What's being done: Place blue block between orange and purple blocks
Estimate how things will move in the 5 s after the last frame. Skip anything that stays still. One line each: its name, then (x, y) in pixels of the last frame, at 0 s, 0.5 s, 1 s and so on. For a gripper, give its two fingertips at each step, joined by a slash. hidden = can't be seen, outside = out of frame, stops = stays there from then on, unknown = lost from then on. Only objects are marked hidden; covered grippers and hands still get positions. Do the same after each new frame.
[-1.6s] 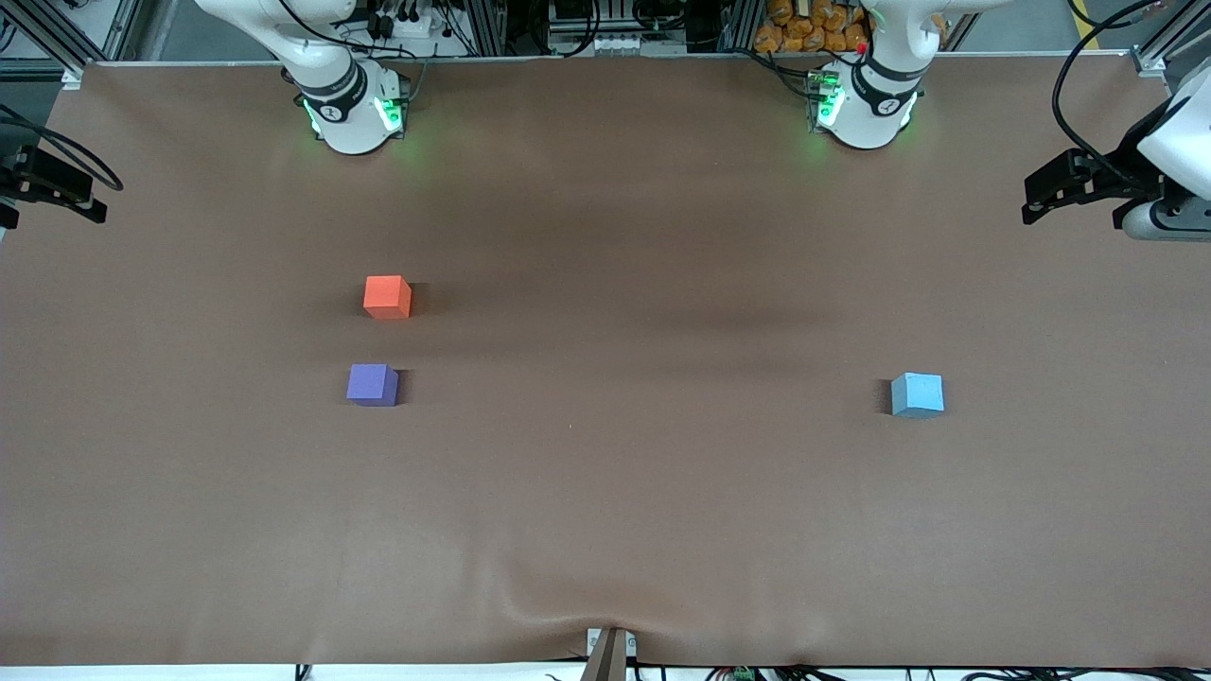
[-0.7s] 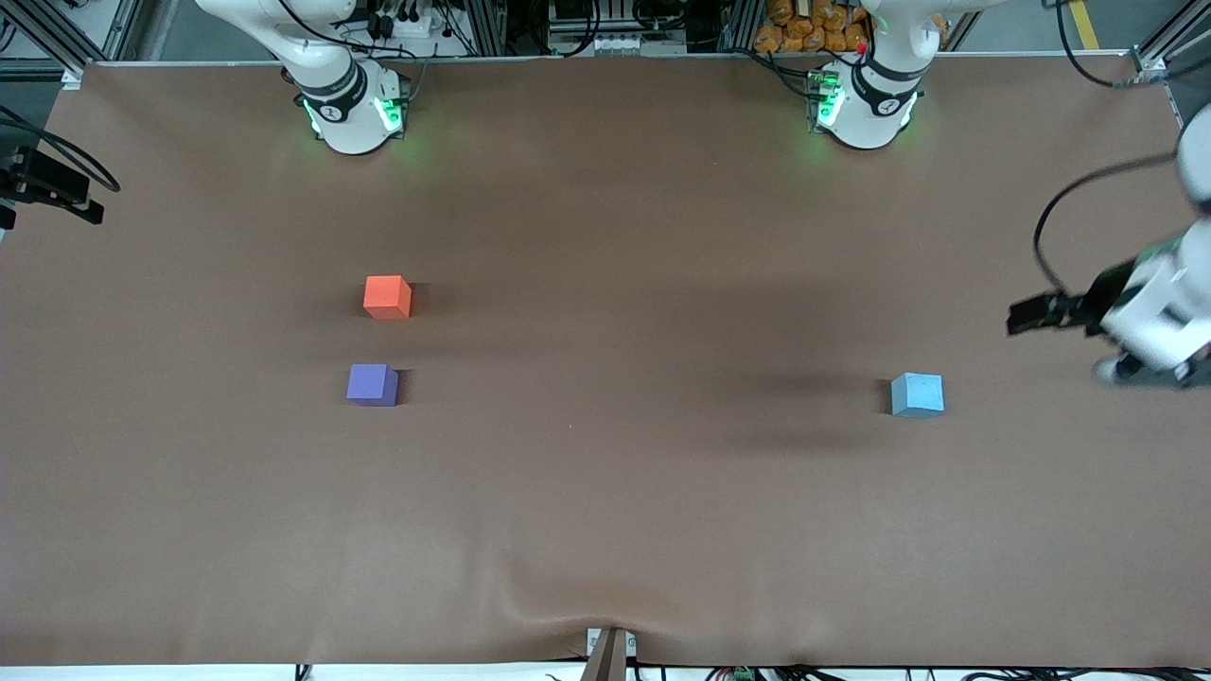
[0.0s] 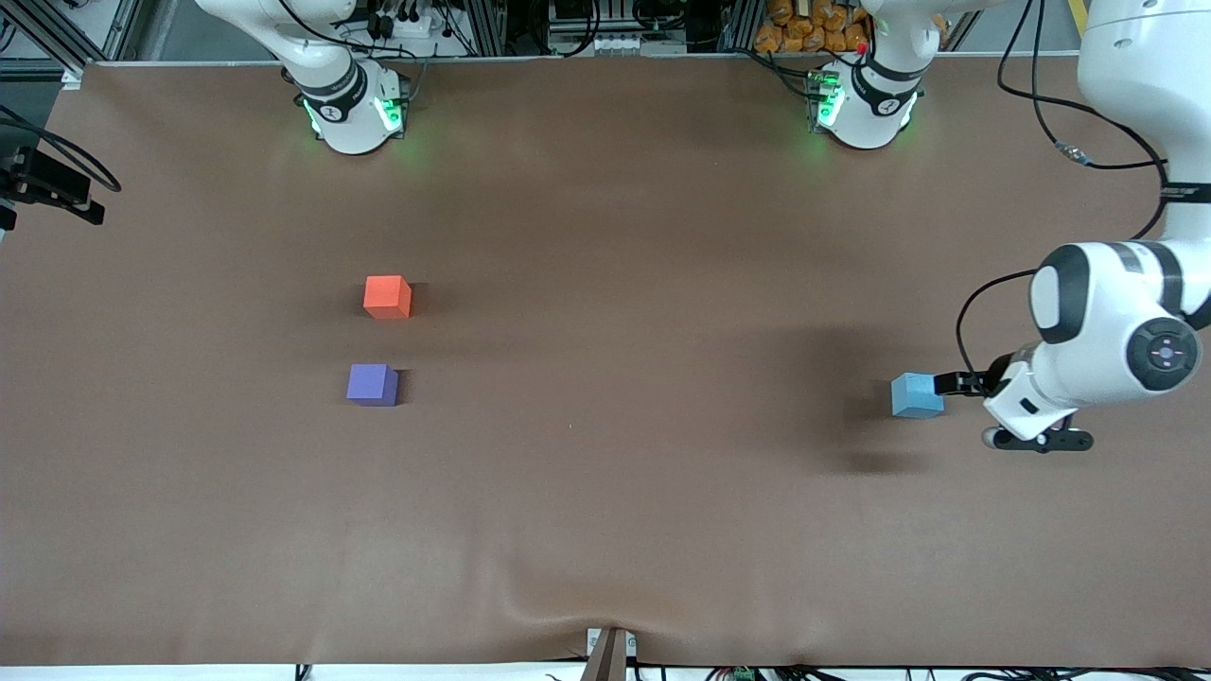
light blue block: (918, 395) (918, 395) (918, 395) (918, 395) (916, 397) (914, 399) (907, 411) (829, 395) hidden hidden (590, 333)
robot's left gripper: (941, 390)/(996, 390) (915, 387)/(967, 387) (908, 387)/(959, 389) (908, 393)/(959, 395) (906, 394)/(957, 394) (894, 399)/(941, 394) (899, 407)/(929, 404) (811, 387)/(842, 384) (677, 347)/(708, 344) (601, 339)/(629, 339) (564, 323)/(607, 324)
robot's right gripper: (17, 222)/(100, 217) (18, 223)/(100, 217) (18, 223)/(101, 217) (18, 222)/(101, 217) (19, 222)/(101, 217) (19, 222)/(101, 216) (19, 221)/(101, 216) (19, 221)/(101, 216) (20, 219)/(102, 214) (23, 217)/(104, 212) (59, 268)/(138, 259)

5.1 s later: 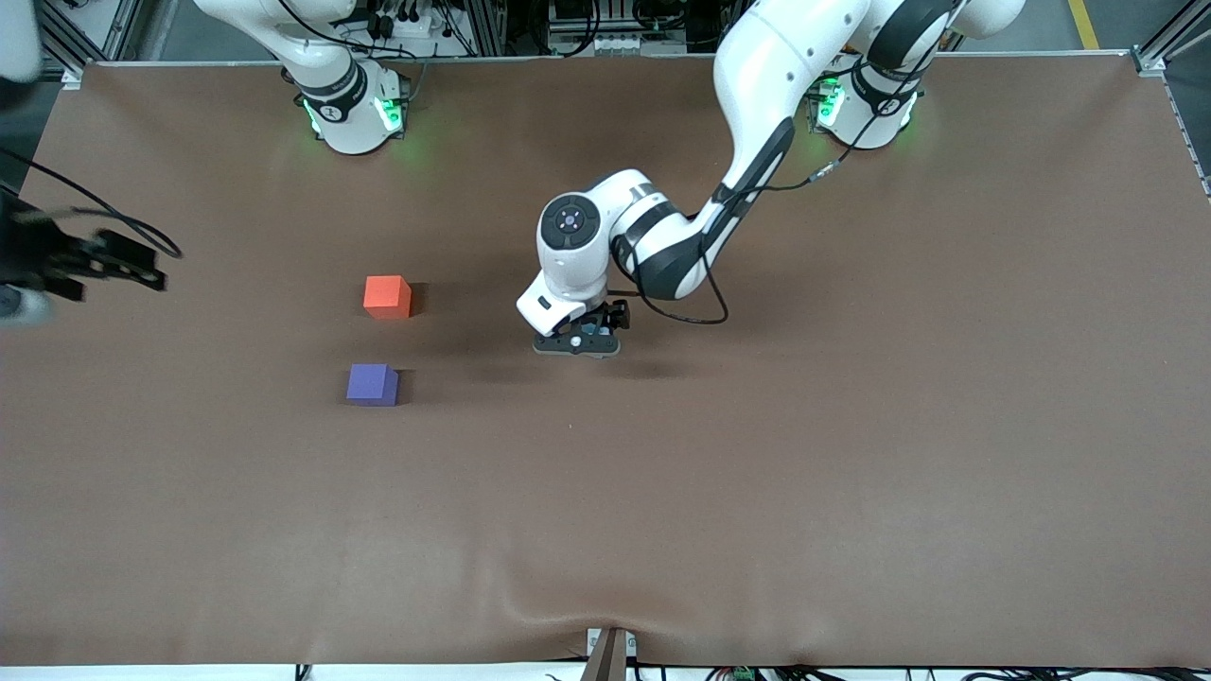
light blue block: (590, 333) (590, 333) (590, 333) (590, 333) (590, 333) (589, 334) (518, 335) (418, 335) (384, 337) stops
robot's left gripper: (557, 327)/(608, 328) (632, 354)/(694, 346) (806, 394)/(874, 385) (939, 373)/(1011, 369) (1005, 328)/(1084, 332) (1035, 256)/(1120, 262) (1037, 238)/(1120, 242) (1032, 236)/(1116, 239) (1030, 209)/(1114, 216) (1031, 210)/(1115, 218) (1045, 216)/(1129, 222)
robot's right gripper: (83, 292)/(159, 282) (246, 317)/(312, 310) (463, 307)/(522, 318) (560, 318)/(611, 325) (566, 327)/(615, 335) (562, 329)/(604, 336) (520, 330)/(551, 337) (394, 332)/(426, 333) (346, 336)/(375, 334) (354, 339)/(381, 337) (360, 341)/(387, 339)

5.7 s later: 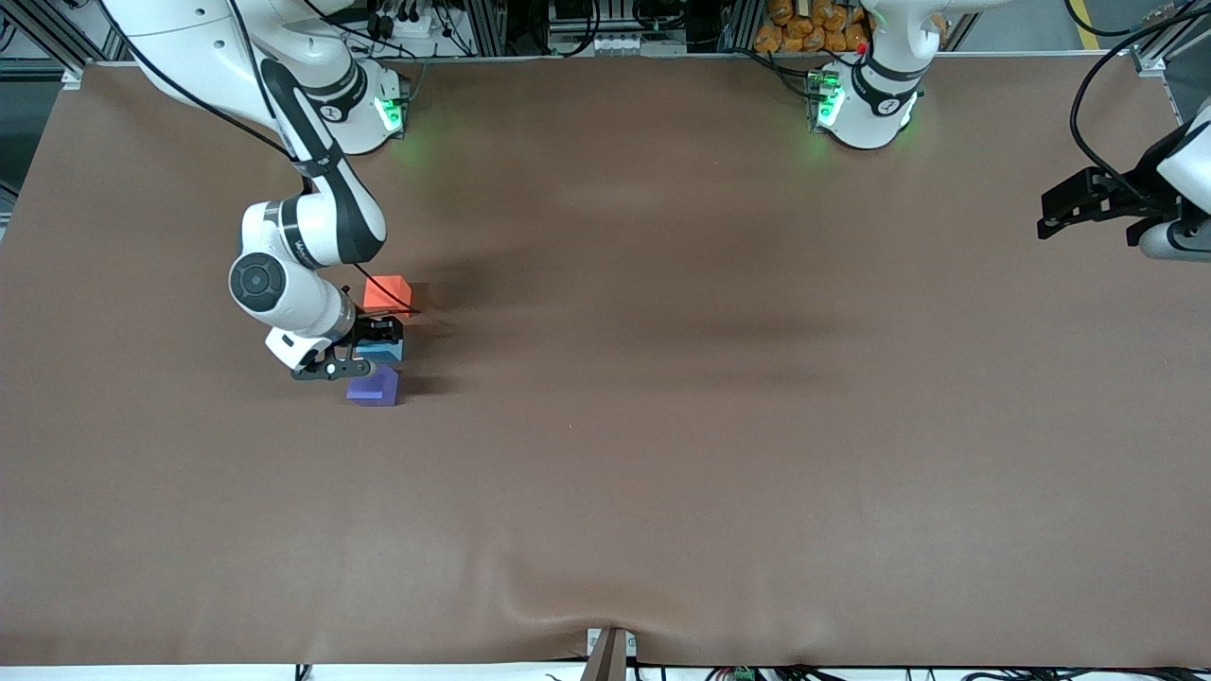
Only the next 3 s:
robot's right gripper: (355, 342)/(392, 339) (285, 360)/(343, 355) (127, 334)/(200, 333) (56, 241)/(136, 242) (34, 220)/(114, 224) (30, 216)/(113, 220) unknown

